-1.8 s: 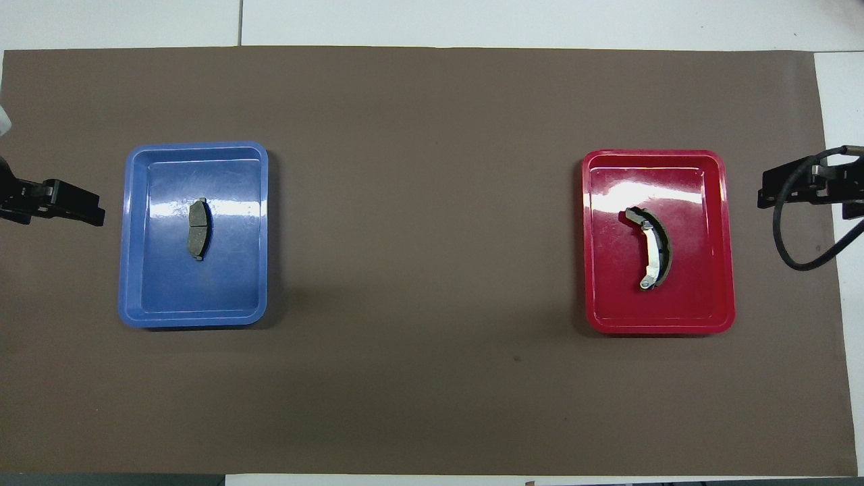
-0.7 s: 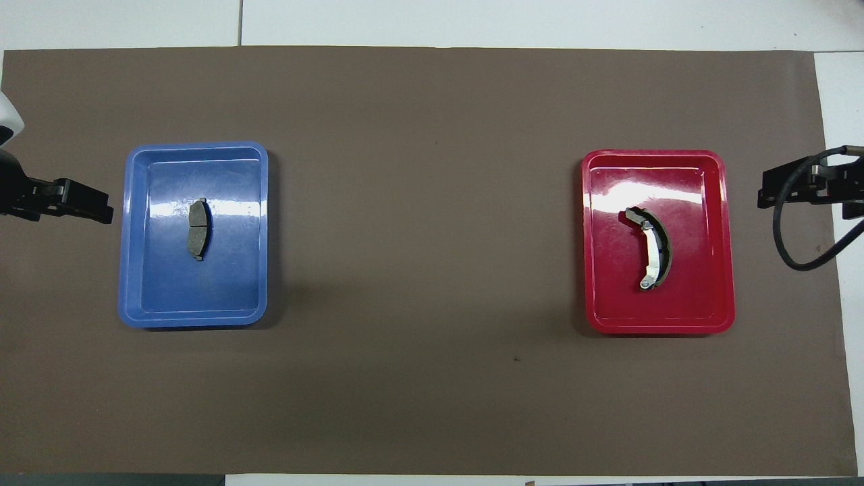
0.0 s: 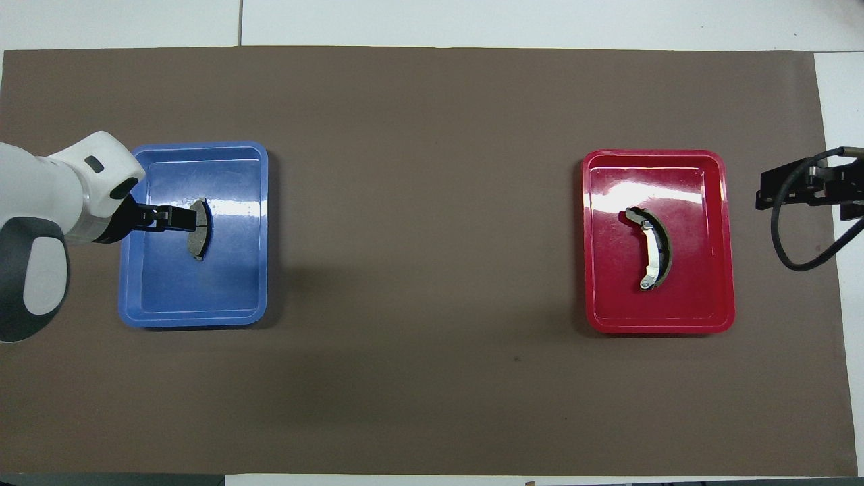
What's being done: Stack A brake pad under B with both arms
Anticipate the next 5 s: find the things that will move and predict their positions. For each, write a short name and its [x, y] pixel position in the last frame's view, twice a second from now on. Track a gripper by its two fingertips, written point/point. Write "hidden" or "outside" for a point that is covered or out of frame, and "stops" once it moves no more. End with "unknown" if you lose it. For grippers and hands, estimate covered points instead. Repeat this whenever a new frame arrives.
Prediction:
small flat grey brake pad: [198, 229] [198, 229] [198, 229] [197, 230] [196, 228] [219, 221] [302, 220] [360, 232] [397, 244] stops
curved brake shoe with silver rib: [651, 247] [651, 247] [651, 247] [651, 247] [651, 247] [650, 247] [652, 245] [665, 235] [658, 232] [629, 233] [591, 231]
robot's left gripper: [187, 220]/[130, 220] [218, 221]/[169, 219] [222, 219]/[176, 215] [218, 222]/[173, 217] [205, 224]/[184, 221] [223, 205]/[202, 200] [316, 203]/[294, 200] [369, 217]/[348, 218] [406, 229]/[386, 230] [410, 228]/[383, 230] [408, 225]/[370, 230]
robot's right gripper: [842, 209]/[763, 199] [754, 227]/[692, 224] [690, 237]/[641, 240] [679, 244]/[632, 248] [677, 247]/[633, 253] [663, 250]/[642, 253] [665, 247]/[643, 250] [684, 243]/[660, 243] [672, 239]/[647, 238] [647, 241]/[621, 239] [612, 238]/[587, 237]

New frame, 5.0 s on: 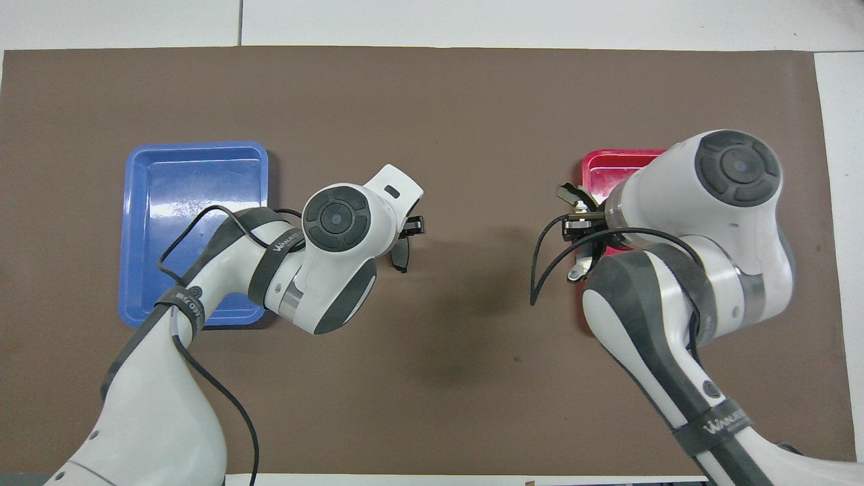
curved brake shoe with silver rib: [585, 231] [495, 231] [421, 232] [399, 236] stops
robot's left gripper: [406, 225]/[367, 229] [295, 217]/[239, 216] [145, 216]/[86, 204] [56, 219]/outside [50, 225]/outside [59, 224]/outside [70, 211]/outside [63, 207]/outside stops
robot's right gripper: [606, 238]/[581, 237] [522, 233]/[498, 236] [444, 224]/[422, 230] [421, 233]/[400, 240] [418, 233]/[397, 238] [416, 230]/[393, 236] [448, 206]/[400, 213] [597, 154]/[538, 147] [751, 160]/[678, 151] [858, 209]/[776, 196] [861, 227]/[779, 215]

